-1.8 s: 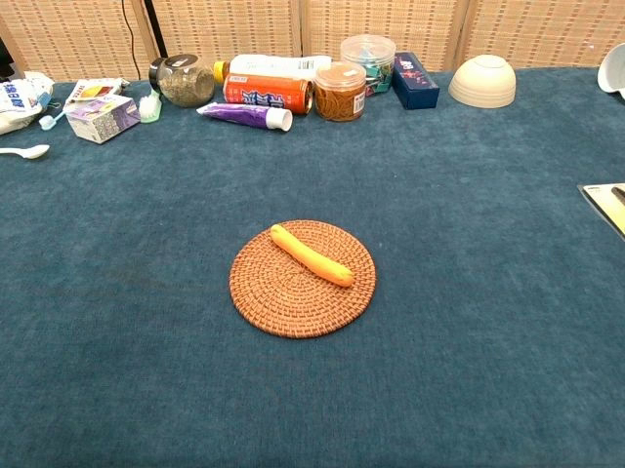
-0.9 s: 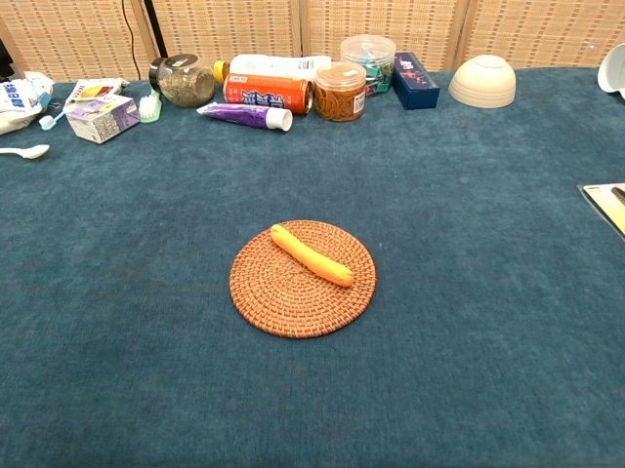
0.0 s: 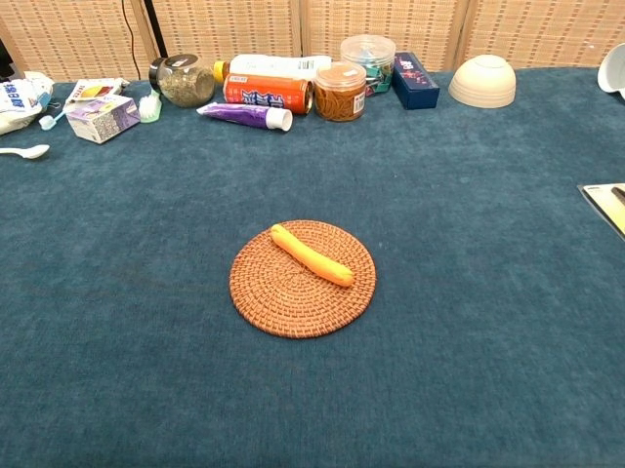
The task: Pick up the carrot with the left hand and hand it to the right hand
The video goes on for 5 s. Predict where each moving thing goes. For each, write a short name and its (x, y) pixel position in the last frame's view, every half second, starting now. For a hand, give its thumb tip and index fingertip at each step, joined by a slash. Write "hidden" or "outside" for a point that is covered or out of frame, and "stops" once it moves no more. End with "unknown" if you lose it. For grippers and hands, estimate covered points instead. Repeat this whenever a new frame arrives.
orange clay carrot stick: (311, 257) (311, 257) (311, 257) (311, 257) (311, 257) (311, 257) (316, 259) (318, 260) (317, 253) (297, 217) (249, 133)
left robot hand: outside (71, 160)/(113, 125) (128, 180)/(160, 153) (190, 205)/(219, 180) (246, 227)/(272, 206) (261, 244)/(285, 225) (269, 245)/(293, 229) (279, 246)/(300, 233) (284, 233)/(300, 225) (267, 191)/(281, 187) (220, 99)/(235, 97)

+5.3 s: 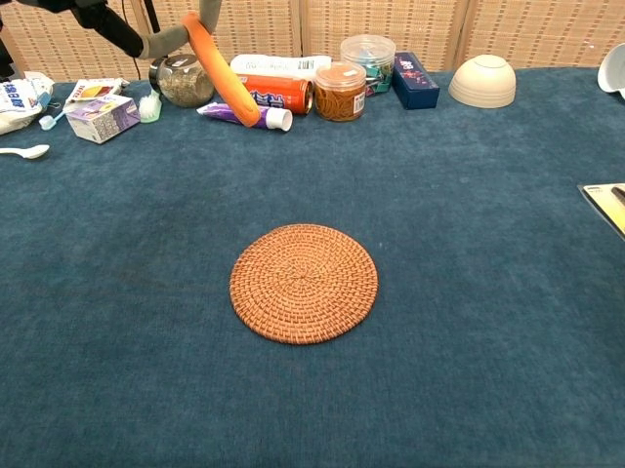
orange clay carrot stick: (221, 72) (230, 47) (295, 63) (330, 80) (347, 96) (343, 107) (339, 115) (337, 119) (336, 125) stops
left robot hand: (188, 32)/(205, 31) (197, 0)/(215, 0) (263, 6)/(282, 5) (303, 26)/(322, 23) (321, 40)/(340, 37) (320, 53)/(339, 51) (318, 61)/(337, 59) (317, 65)/(335, 63) (312, 73)/(330, 71) stops
right robot hand: outside (590, 198)/(553, 149) (487, 187)/(453, 154) (414, 167)/(382, 146) (371, 171)/(344, 153) (357, 175)/(335, 157) (353, 179)/(335, 162) (353, 183)/(340, 164) (352, 186)/(345, 166) (351, 187)/(348, 168) (350, 188)/(349, 170)

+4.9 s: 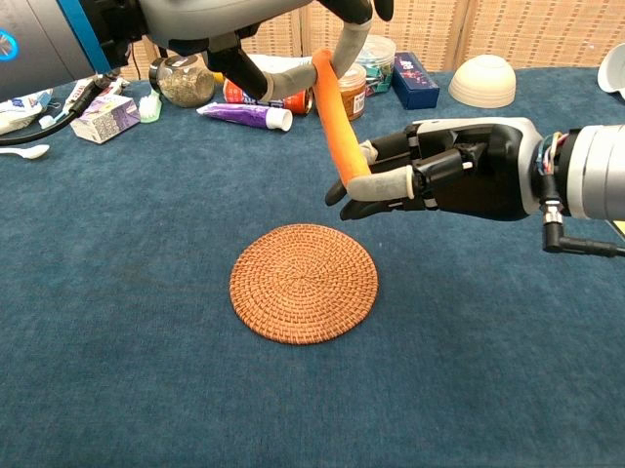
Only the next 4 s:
orange clay carrot stick: (339, 126) (337, 124) (335, 122) (333, 120) (331, 117) (333, 114) (340, 115) (352, 117) (369, 121)
left robot hand: (316, 73)/(334, 71) (310, 72)/(327, 69) (299, 70)/(314, 66) (288, 65)/(302, 61) (274, 57)/(286, 52) (259, 46)/(271, 42) (231, 29)/(242, 25) (198, 11)/(208, 9) (156, 3)/(167, 2)
right robot hand: (350, 188)/(349, 170) (353, 188)/(352, 170) (358, 183)/(357, 168) (366, 181)/(365, 167) (378, 178)/(375, 164) (388, 177)/(386, 164) (406, 180)/(403, 166) (418, 175)/(415, 161) (430, 171)/(426, 157)

